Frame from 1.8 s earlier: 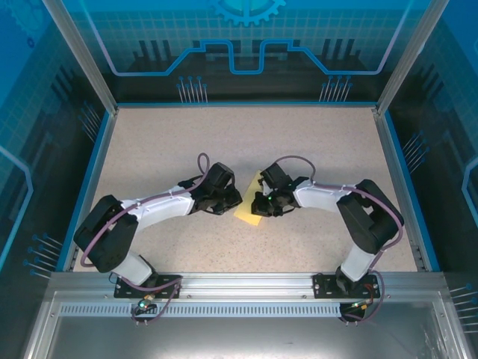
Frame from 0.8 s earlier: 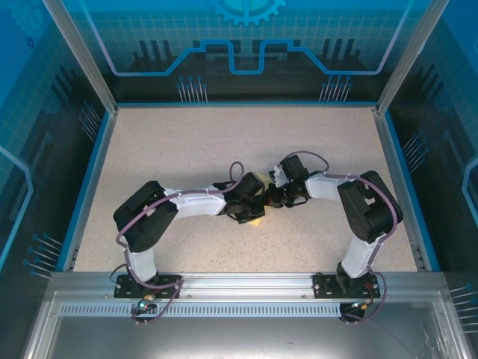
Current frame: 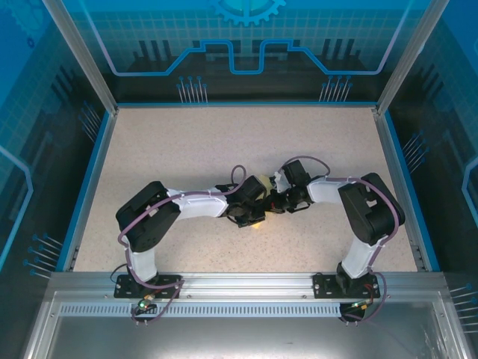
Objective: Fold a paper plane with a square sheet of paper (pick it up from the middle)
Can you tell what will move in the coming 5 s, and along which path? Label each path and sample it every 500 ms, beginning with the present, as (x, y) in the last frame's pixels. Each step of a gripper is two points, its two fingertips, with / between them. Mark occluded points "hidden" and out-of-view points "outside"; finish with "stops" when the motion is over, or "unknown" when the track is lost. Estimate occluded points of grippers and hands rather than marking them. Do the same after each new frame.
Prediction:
robot's left gripper: (260, 219)/(260, 219) (259, 220)/(259, 220) (259, 221)/(259, 221) (259, 221)/(259, 221) (260, 222)/(260, 222) (259, 223)/(259, 223) (255, 226)/(255, 226) stops
robot's right gripper: (263, 210)/(263, 210) (263, 209)/(263, 209) (264, 213)/(264, 213) (264, 214)/(264, 214) (264, 214)/(264, 214) (270, 200)/(270, 200) (271, 185)/(271, 185) (263, 212)/(263, 212) (271, 203)/(271, 203) (281, 186)/(281, 186) (262, 204)/(262, 204)

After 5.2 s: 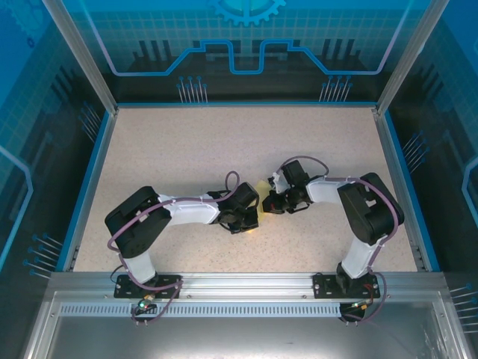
robot's left gripper: (253, 227)/(253, 227) (253, 227)/(253, 227) (253, 227)/(253, 227) (249, 222)/(249, 222) (251, 222)/(251, 222) (245, 227)/(245, 227) (235, 218)/(239, 216) (205, 193)/(219, 183) (195, 200)/(213, 187) (206, 204)/(227, 191) (227, 225)/(246, 213)
robot's right gripper: (263, 211)/(263, 211) (271, 201)/(271, 201) (278, 189)/(278, 189) (273, 184)/(273, 184) (260, 203)/(260, 203) (259, 203)/(259, 203) (260, 200)/(260, 200) (232, 202)/(234, 201) (239, 218)/(241, 217) (254, 192)/(263, 192) (255, 192)/(262, 194)

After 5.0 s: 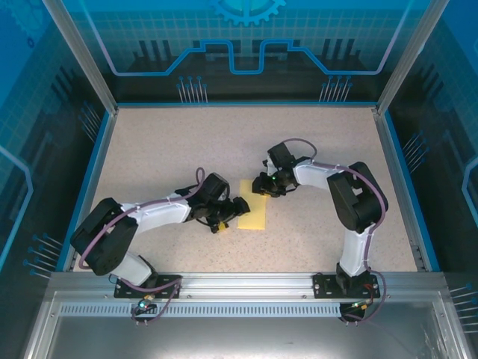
robot's left gripper: (228, 226)/(247, 214) (236, 228)/(247, 221) (241, 225)/(248, 220) (257, 209)/(264, 204) (260, 210)/(266, 205) (258, 210)/(260, 209) stops
robot's right gripper: (255, 192)/(262, 194) (256, 192)/(262, 194) (257, 192)/(262, 194) (257, 192)/(262, 194) (264, 188)/(271, 191) (267, 207)/(274, 209) (263, 211)/(268, 213) (264, 212)/(265, 212) stops

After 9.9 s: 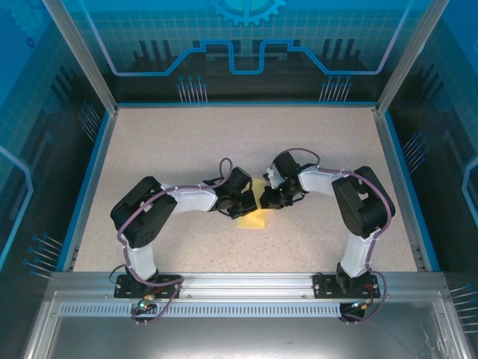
robot's left gripper: (253, 210)/(253, 210) (251, 209)/(251, 209) (240, 203)/(240, 203) (250, 204)/(250, 204) (239, 200)/(239, 200) (242, 196)/(242, 196) (247, 205)/(247, 205) (249, 205)/(249, 205) (250, 205)/(250, 205) stops
robot's right gripper: (262, 208)/(264, 208) (263, 208)/(264, 208) (263, 208)/(264, 208) (263, 208)/(264, 208) (263, 208)/(264, 208) (261, 208)/(263, 208) (260, 200)/(262, 200) (261, 188)/(264, 188) (259, 189)/(261, 190) (257, 184)/(260, 184) (265, 210)/(265, 210)

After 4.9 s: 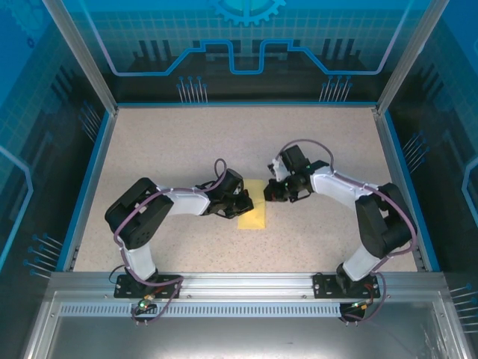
robot's left gripper: (251, 208)/(251, 208) (251, 209)/(251, 209) (251, 209)/(251, 209) (250, 209)/(251, 208) (250, 208)/(250, 208) (250, 209)/(250, 208) (250, 209)/(250, 209) (250, 209)/(251, 209) (255, 210)/(255, 210) (257, 217)/(257, 217) (253, 213)/(253, 213)
robot's right gripper: (265, 199)/(266, 199) (258, 223)/(258, 223) (260, 222)/(260, 222) (263, 223)/(263, 223) (264, 222)/(264, 222) (260, 222)/(260, 222) (273, 231)/(273, 231) (263, 222)/(263, 222) stops

